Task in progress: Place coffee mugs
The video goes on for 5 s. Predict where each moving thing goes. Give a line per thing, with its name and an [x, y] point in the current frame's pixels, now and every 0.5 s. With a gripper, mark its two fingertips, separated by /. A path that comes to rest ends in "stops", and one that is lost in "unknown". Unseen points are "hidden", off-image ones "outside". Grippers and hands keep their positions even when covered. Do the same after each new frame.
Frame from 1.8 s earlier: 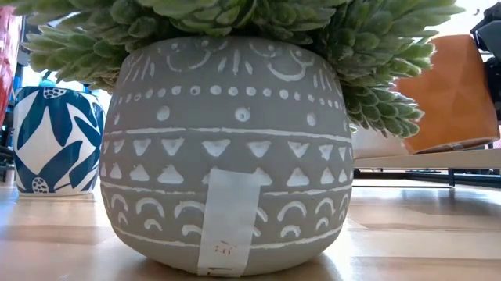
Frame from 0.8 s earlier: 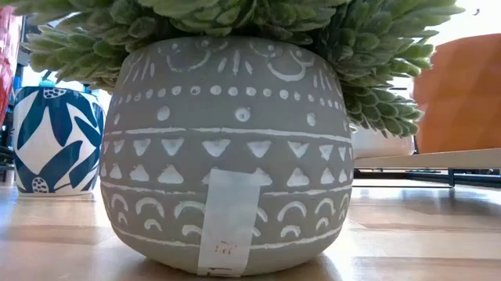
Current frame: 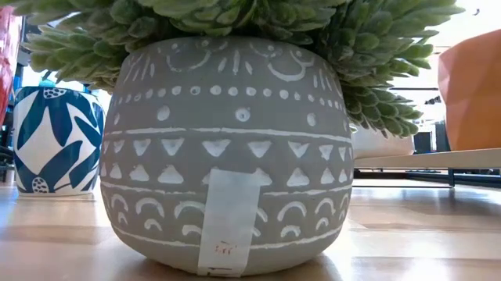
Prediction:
orange faceted mug: [493, 90] [483, 91] [479, 92] [479, 92] [478, 92] [474, 92] [472, 92] [468, 93] [453, 97] [434, 103] [424, 106]
right gripper: outside outside outside outside outside outside outside outside outside [465, 86]/[470, 90] [472, 78]/[467, 92]

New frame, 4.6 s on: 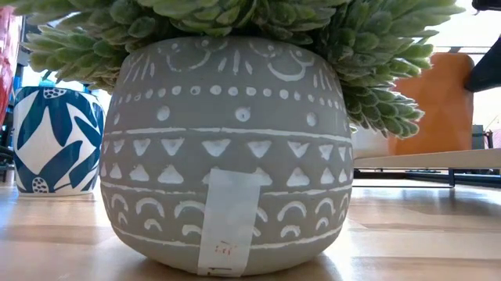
right gripper: [465, 86]/[470, 90] [472, 78]/[467, 92] outside outside [456, 81]/[471, 93] [441, 55]/[465, 71] outside outside outside outside outside

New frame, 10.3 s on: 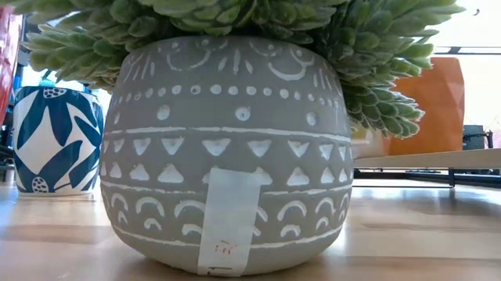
yellow mug: [333, 105] [351, 131] [351, 142] [347, 153] [344, 158] stops

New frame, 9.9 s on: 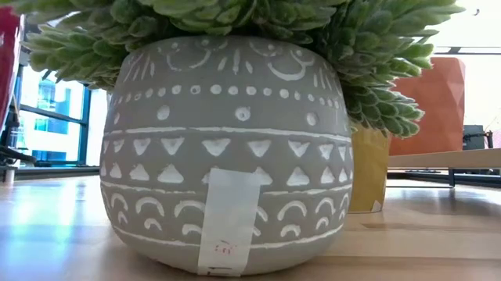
yellow mug: [344, 161] [344, 161] [344, 161] [344, 161] [344, 161] [344, 161] [344, 161] [344, 161] [344, 161] [347, 161] [335, 153]

